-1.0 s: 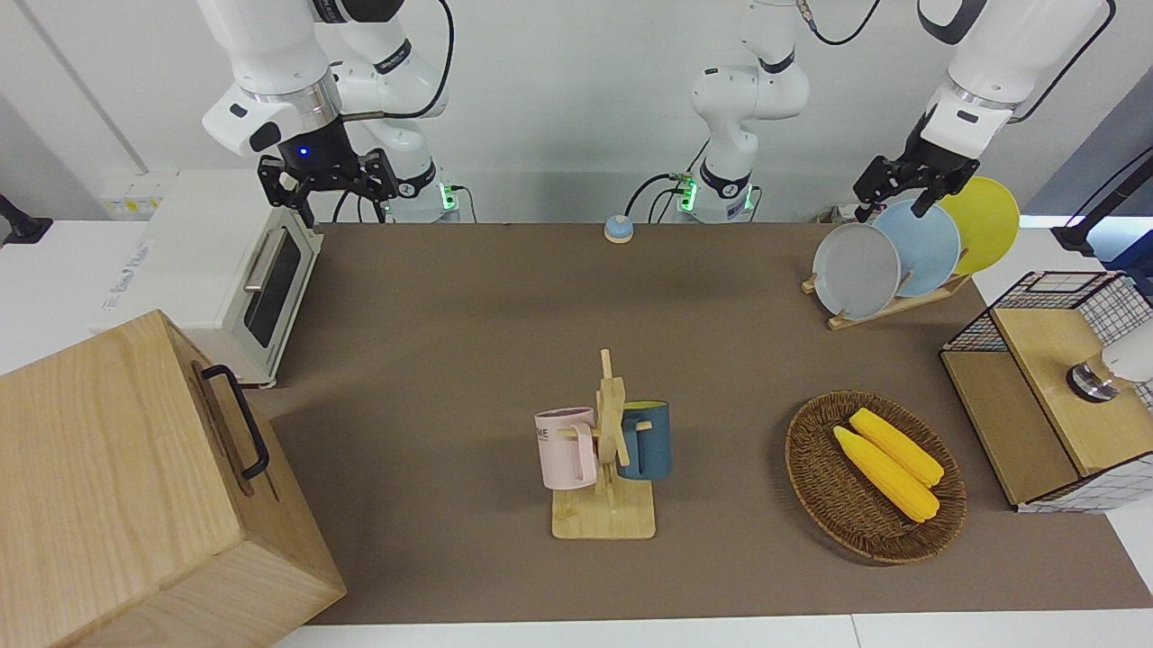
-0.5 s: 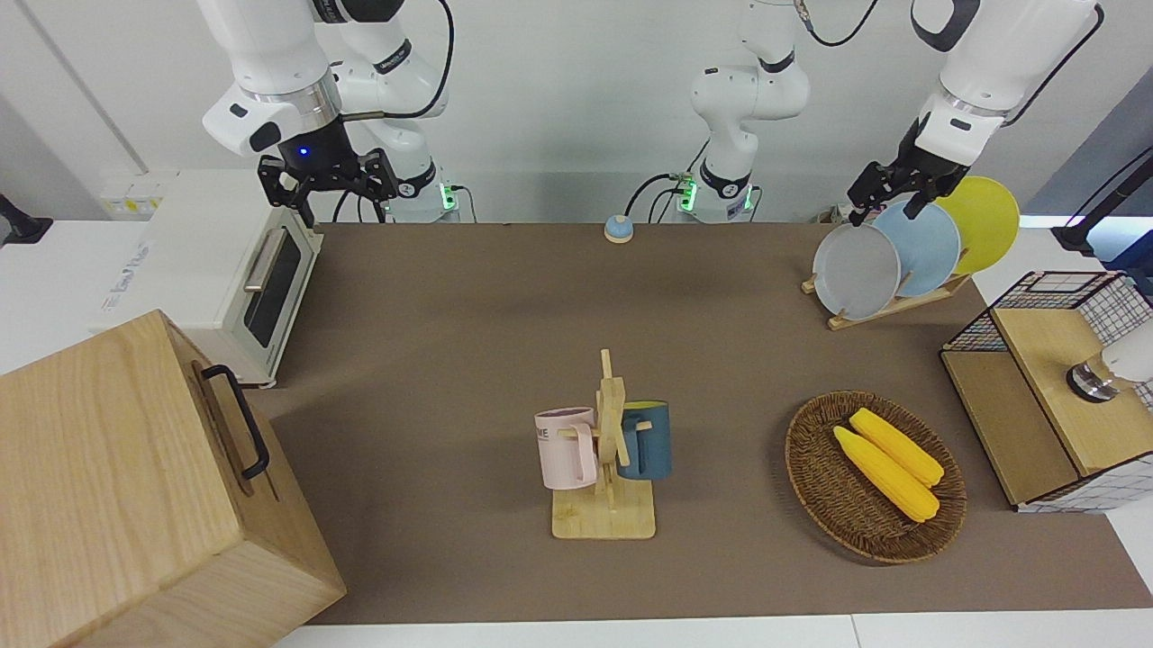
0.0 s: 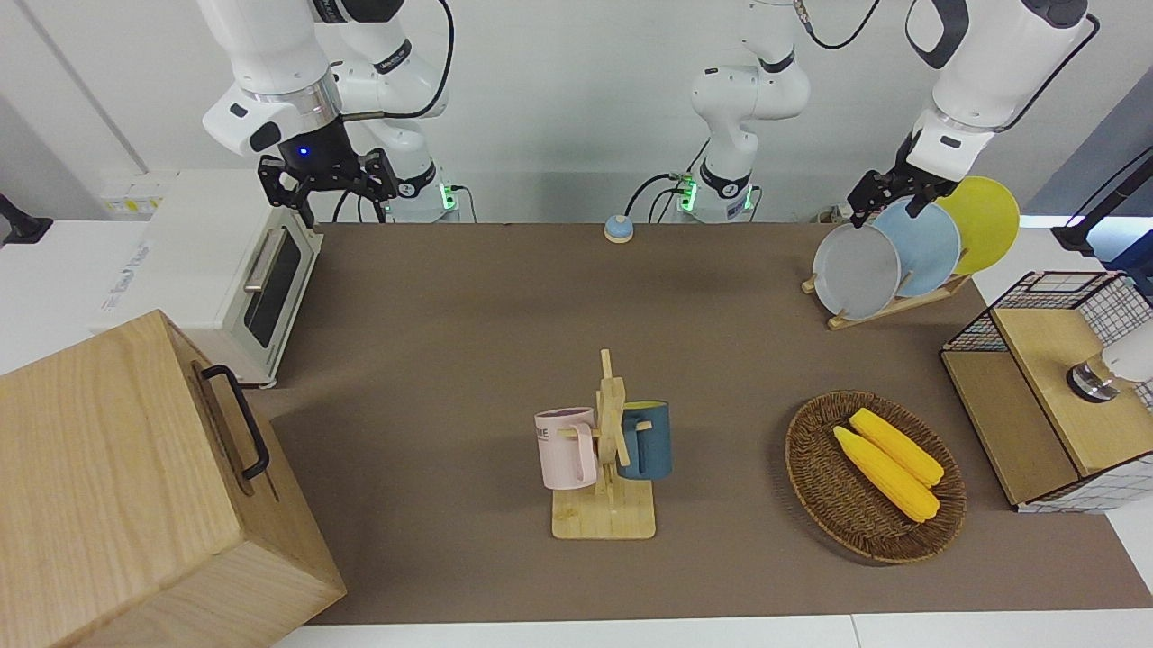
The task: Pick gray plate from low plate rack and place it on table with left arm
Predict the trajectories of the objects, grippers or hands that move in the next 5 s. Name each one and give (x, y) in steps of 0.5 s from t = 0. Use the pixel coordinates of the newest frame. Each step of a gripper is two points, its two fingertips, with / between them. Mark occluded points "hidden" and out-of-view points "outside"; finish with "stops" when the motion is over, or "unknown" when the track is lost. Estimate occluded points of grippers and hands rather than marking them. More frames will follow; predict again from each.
gray plate: (856, 270) (856, 270) (856, 270) (856, 270) (856, 270) (856, 270) (859, 269) (866, 261) (856, 247) (821, 251) (787, 271)
robot's left gripper: (857, 223)/(908, 213) (861, 236)/(913, 221) (865, 241)/(916, 225) (874, 245)/(917, 230) (892, 242)/(895, 241) (894, 242)/(895, 241) (896, 242)/(898, 241) (906, 231)/(908, 230) (912, 217)/(913, 217) (873, 223)/(874, 222) (831, 243)/(831, 243)

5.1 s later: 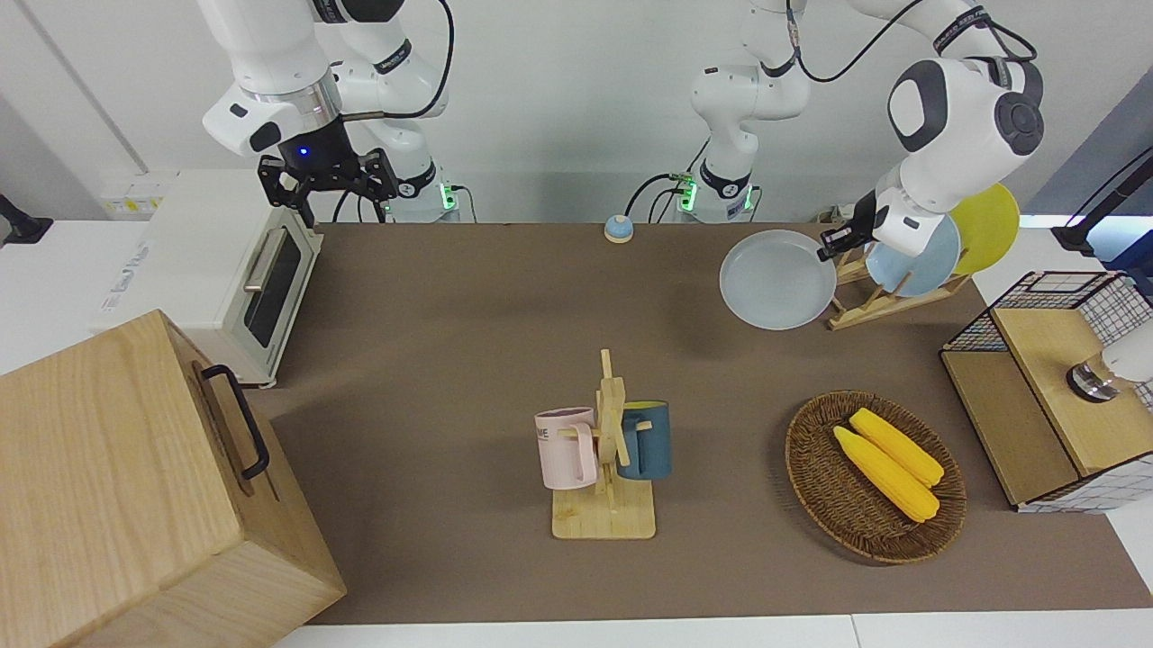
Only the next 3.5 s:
gray plate: (778, 279) (746, 309) (720, 316) (716, 320) stops
robot's left gripper: (824, 254)/(825, 254) (787, 288)/(788, 288) (760, 295)/(760, 295) (744, 302)/(770, 294) (770, 301)/(814, 290) (802, 291)/(852, 277) (828, 250)/(881, 241) (846, 196)/(898, 193)

